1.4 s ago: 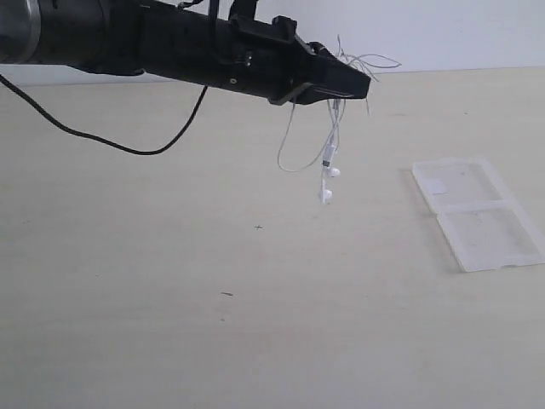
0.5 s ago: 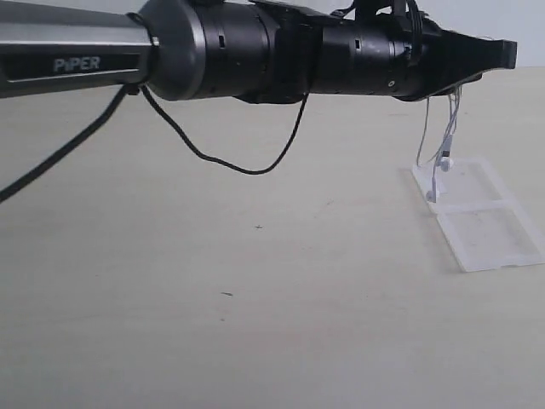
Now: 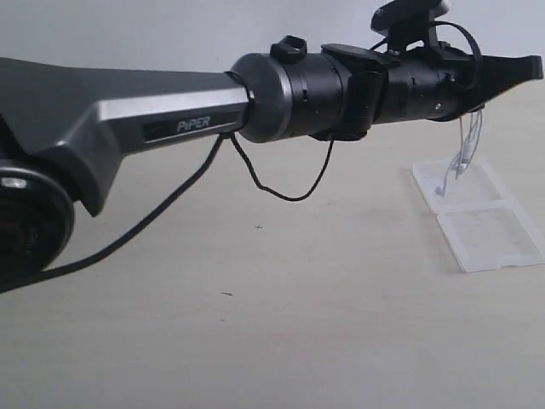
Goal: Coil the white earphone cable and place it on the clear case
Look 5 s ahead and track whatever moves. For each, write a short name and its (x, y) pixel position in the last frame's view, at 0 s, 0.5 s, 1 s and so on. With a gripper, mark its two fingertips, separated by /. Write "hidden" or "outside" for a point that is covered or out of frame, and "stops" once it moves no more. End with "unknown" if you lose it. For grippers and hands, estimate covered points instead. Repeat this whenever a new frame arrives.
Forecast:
white earphone cable: (464, 143) (472, 167) (479, 190) (485, 203) (486, 204) (483, 212) (481, 212) (480, 211) (480, 217) (480, 214) (476, 206)
robot's left gripper: (491, 84)/(494, 83) (509, 114)/(513, 113) (489, 151)/(492, 150) (512, 147)/(515, 146) (502, 161)/(505, 160) (481, 175)/(516, 163) (476, 171)/(516, 160) (471, 166)/(513, 163) (481, 178)/(522, 187) (460, 181)/(496, 193) (460, 170)/(491, 191)

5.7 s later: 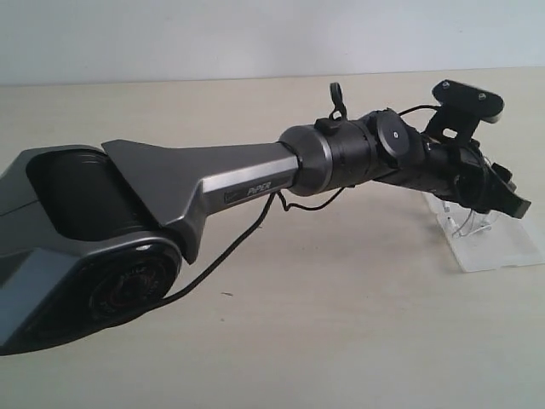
white earphone cable: (471, 204) (469, 205) (471, 206) (471, 205) (468, 201) (464, 200) (456, 202) (452, 203) stops
robot's left gripper: (476, 171)/(513, 190) (489, 161)/(529, 175) (497, 176)/outside (464, 187)/(497, 225) (443, 174)/(474, 212) (509, 138)/outside (501, 178)/(541, 218) (457, 172)/(485, 217) (463, 152)/(490, 201) (464, 188)/(486, 241) (436, 169)/(456, 221)

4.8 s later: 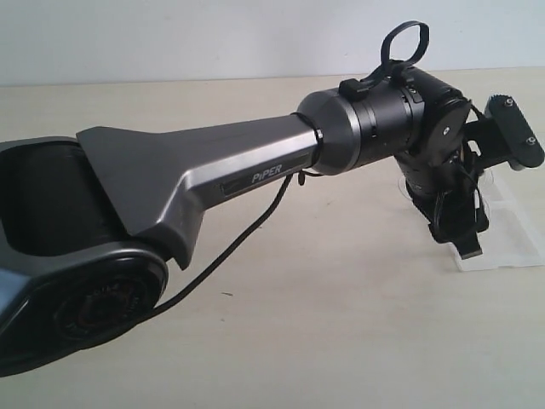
robot's left gripper: (441, 185)/(463, 236) (445, 141)/(469, 195) (445, 130)/(445, 131) (473, 108)/(473, 108) (340, 45)/(340, 45) (69, 64)/(70, 65) outside outside outside outside outside

